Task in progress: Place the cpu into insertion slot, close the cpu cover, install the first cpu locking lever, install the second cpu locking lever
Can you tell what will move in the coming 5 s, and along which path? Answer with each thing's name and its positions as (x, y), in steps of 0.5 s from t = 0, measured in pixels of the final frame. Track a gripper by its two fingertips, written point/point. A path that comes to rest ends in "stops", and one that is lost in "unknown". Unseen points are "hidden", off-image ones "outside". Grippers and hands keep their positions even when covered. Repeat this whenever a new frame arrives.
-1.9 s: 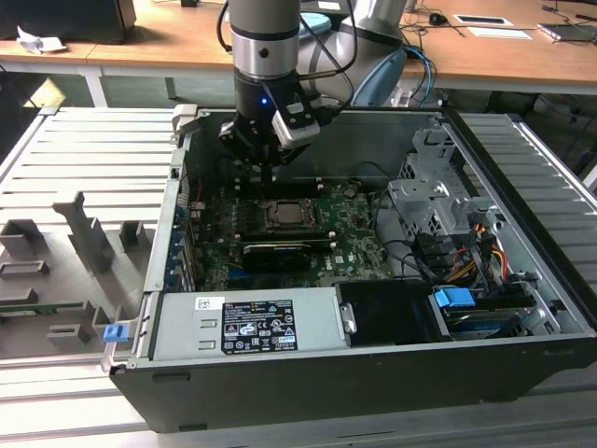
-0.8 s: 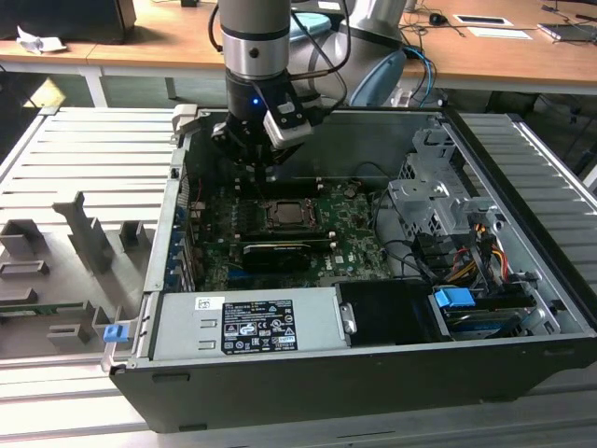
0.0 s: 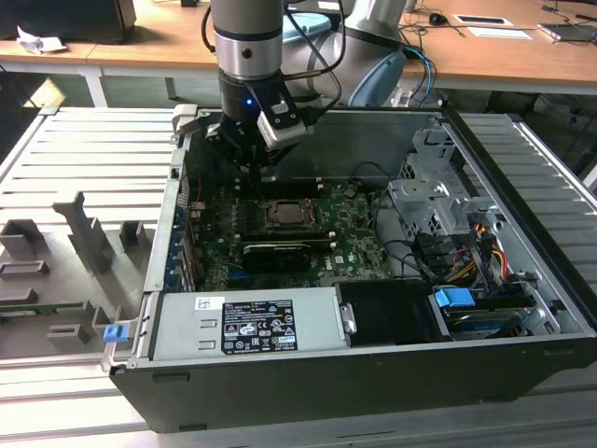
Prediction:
gripper: (255, 188)/(255, 188) (250, 188)/(250, 188) (249, 189)/(248, 189) (246, 188)/(246, 188) (242, 187)/(242, 187) (242, 185)/(242, 185) (242, 182)/(241, 182) (242, 181)/(242, 181) (245, 181)/(245, 181) stops

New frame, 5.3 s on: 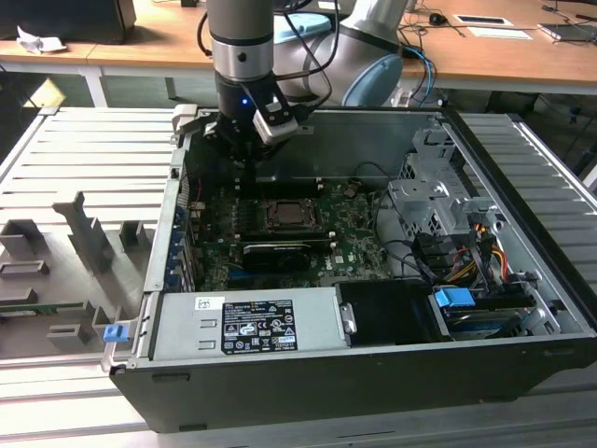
thin metal cpu locking lever: (263, 190) (264, 190) (271, 190) (284, 191) stops
gripper: (251, 182)/(251, 182) (254, 182)/(254, 182) (257, 182)/(257, 182) (266, 182)/(266, 182) (274, 183)/(274, 183) (277, 183)/(277, 183) (278, 181)/(278, 181) (278, 187)/(278, 187) (279, 188)/(279, 188) stops

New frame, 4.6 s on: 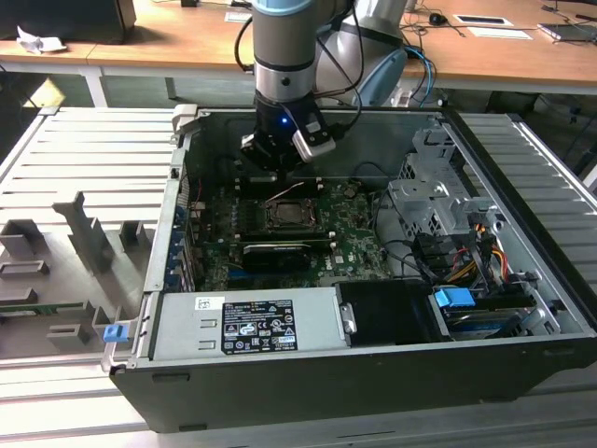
gripper: (282, 188)/(281, 188) (283, 189)/(283, 189) (285, 189)/(285, 189) (286, 189)/(285, 189) (291, 191)/(291, 191) (292, 193)/(291, 193) (292, 194)/(291, 194) (293, 195)/(292, 195) stops

